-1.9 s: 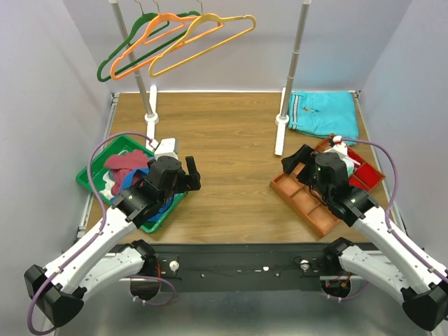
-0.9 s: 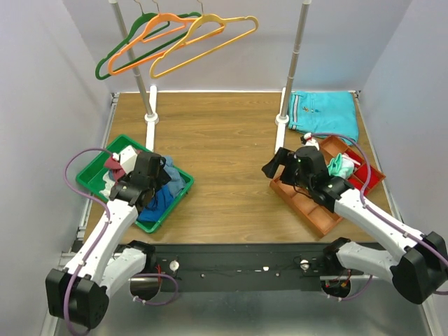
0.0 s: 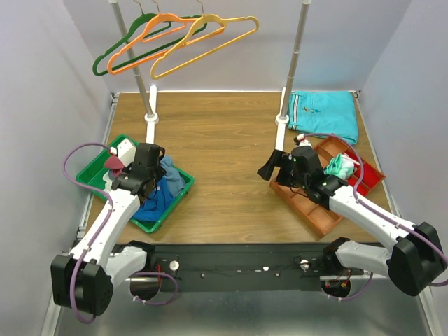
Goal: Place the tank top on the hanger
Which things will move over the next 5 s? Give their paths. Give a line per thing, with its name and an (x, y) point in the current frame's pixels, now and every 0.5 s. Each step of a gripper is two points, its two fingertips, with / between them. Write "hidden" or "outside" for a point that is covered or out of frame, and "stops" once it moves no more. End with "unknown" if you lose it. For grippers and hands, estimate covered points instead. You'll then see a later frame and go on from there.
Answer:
blue tank top: (149, 195) (149, 192) (136, 178) (137, 156) (169, 145) (211, 180) (230, 198) (227, 208) (226, 209) (224, 210) (223, 147)
maroon garment: (127, 169) (127, 169) (129, 166) (126, 158) stops
grey-blue garment: (165, 176) (165, 175) (165, 174) (161, 172) (157, 170) stops
robot's left gripper: (148, 178)/(157, 170) (148, 161)/(148, 161) (120, 133)/(120, 133) (103, 68)/(103, 68) (123, 15)/(123, 15) (233, 142)/(233, 142) (227, 218)/(227, 218) (212, 238)/(212, 238) (209, 240)/(209, 240) (207, 220)/(207, 220) (196, 126)/(196, 126)
robot's right gripper: (259, 171)/(278, 176) (259, 171)/(278, 176) (257, 157)/(275, 162) (249, 139)/(268, 145) (250, 125)/(269, 130) (262, 136)/(282, 141) (262, 164)/(281, 168) (229, 175)/(244, 172) (232, 178)/(243, 175) (239, 182)/(239, 182) (259, 90)/(259, 90)

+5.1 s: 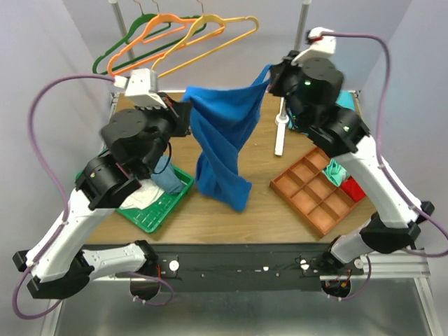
blue tank top: (223, 133) (225, 129) (221, 173) stops
yellow hanger: (204, 41) (202, 39) (204, 41) (203, 40) (203, 40) (205, 39) (211, 37) (200, 38) (199, 39) (208, 37) (206, 50)
robot's left gripper: (190, 103)/(190, 103) (197, 110)/(197, 110) (201, 177)/(215, 178) (179, 95)/(196, 95) (159, 39)/(173, 40) (163, 45)/(176, 48) (169, 56)/(179, 58) (174, 62)/(178, 63) (187, 61)/(187, 61) (193, 57)/(193, 57) (191, 72)/(191, 72)
robot's right gripper: (273, 66)/(273, 66) (285, 87)/(285, 87) (258, 173)/(271, 173) (256, 173)/(276, 174) (251, 170)/(270, 169) (246, 174)/(265, 170) (245, 173)/(264, 169) (246, 175)/(264, 171) (247, 175)/(266, 171) (253, 171)/(272, 168) (256, 170)/(276, 167)

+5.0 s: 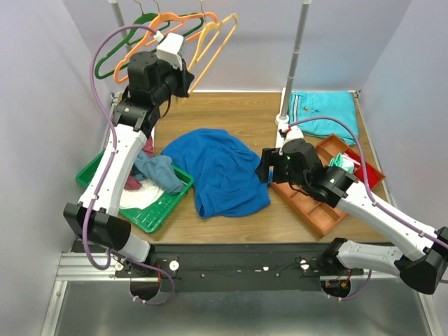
yellow hanger: (206, 50) (206, 110) (203, 158) (204, 181) (212, 188) (215, 191) (216, 193) (219, 192) (223, 189) (224, 191) (225, 194)
robot's left gripper: (192, 75)/(192, 75) (206, 143)/(206, 143) (189, 174)/(189, 174) (190, 196)/(190, 196) (195, 201)/(195, 201) (199, 203)/(199, 203) (198, 206)/(198, 206) (200, 207)/(200, 207) (203, 202)/(203, 202) (204, 204)/(204, 204) (204, 206)/(204, 206)
robot's right gripper: (257, 170)/(277, 167) (259, 182)/(276, 180) (254, 168)/(266, 167) (258, 169)/(267, 169) (266, 172)/(266, 172) (268, 173)/(268, 173) (268, 173)/(268, 173) (266, 172)/(266, 172) (264, 162)/(264, 162) (271, 162)/(271, 162) (271, 178)/(277, 178)

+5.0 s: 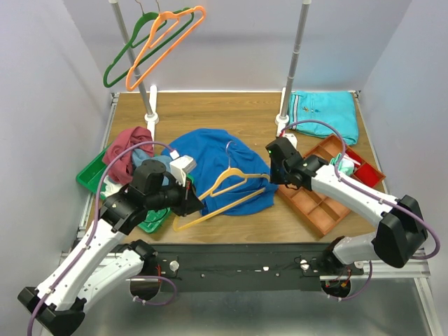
yellow hanger: (225, 194) (226, 196) (226, 196) (225, 190) (226, 180) (234, 178) (244, 176) (255, 175) (262, 178) (268, 180) (270, 183)
robot's left gripper: (204, 206)/(204, 206) (205, 207)/(205, 207) (204, 207)/(204, 207) (203, 205)/(203, 205) (205, 199)/(205, 199) (211, 194)/(211, 194) (226, 193)/(226, 193) (239, 189)/(239, 189) (246, 193)/(246, 193) (254, 193)/(254, 193) (254, 195)/(254, 195)
robot's right gripper: (272, 178)/(277, 178) (268, 181)/(275, 181) (270, 181)/(274, 181) (269, 169)/(269, 169) (267, 154)/(267, 154) (269, 152)/(269, 152) (273, 154)/(273, 154) (281, 159)/(281, 159) (280, 161)/(292, 161) (269, 154)/(282, 152) (268, 150)/(280, 148)

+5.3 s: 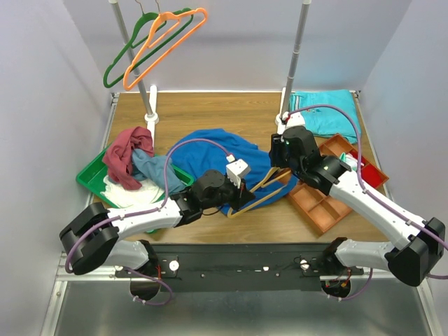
yellow hanger: (272, 185) (272, 183) (272, 184) (272, 184) (272, 184) (272, 184) (273, 184) (277, 177) (277, 173) stops
robot's left gripper: (255, 196)/(255, 196) (255, 196)/(255, 196) (246, 186)/(255, 192) (213, 172)/(221, 172) (215, 196)/(224, 190) (226, 192)/(232, 188) (233, 188)/(234, 187) (230, 190)/(230, 190) (222, 188)/(222, 188) (215, 191)/(215, 191) (216, 184)/(216, 184)
robot's right gripper: (270, 153)/(281, 152) (278, 157)/(278, 157) (280, 156)/(280, 156) (281, 157)/(281, 157) (281, 157)/(281, 157) (281, 157)/(281, 157) (282, 157)/(282, 157) (293, 150)/(293, 150) (296, 147)/(296, 147) stops

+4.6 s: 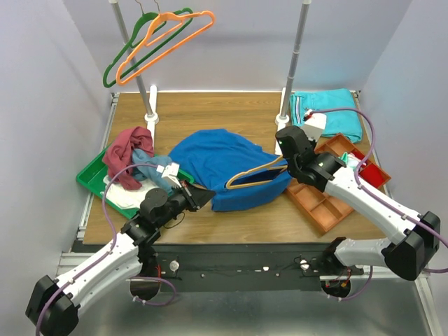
blue tank top: (230, 169) (230, 169) (229, 168) (229, 168) (229, 164) (228, 159) (227, 157) (226, 156) (225, 154) (234, 141) (244, 127)
yellow hanger: (277, 170) (276, 170) (276, 169) (276, 169) (274, 160) (268, 140) (264, 131) (260, 124) (256, 118) (261, 97) (269, 77)
robot's left gripper: (214, 191)/(214, 191) (216, 183)/(216, 183) (217, 191)/(217, 191) (220, 193)/(220, 193) (228, 169)/(228, 169) (230, 154)/(230, 154) (214, 146)/(214, 146) (219, 144)/(219, 144) (216, 126)/(219, 126) (208, 114)/(228, 123) (179, 101)/(201, 118)
robot's right gripper: (297, 145)/(297, 145) (296, 144)/(296, 144) (297, 144)/(297, 144) (297, 144)/(297, 144) (286, 139)/(286, 139) (275, 117)/(275, 117) (276, 105)/(276, 105) (268, 99)/(268, 99) (256, 96)/(256, 96) (254, 85)/(254, 85) (279, 39)/(279, 39)

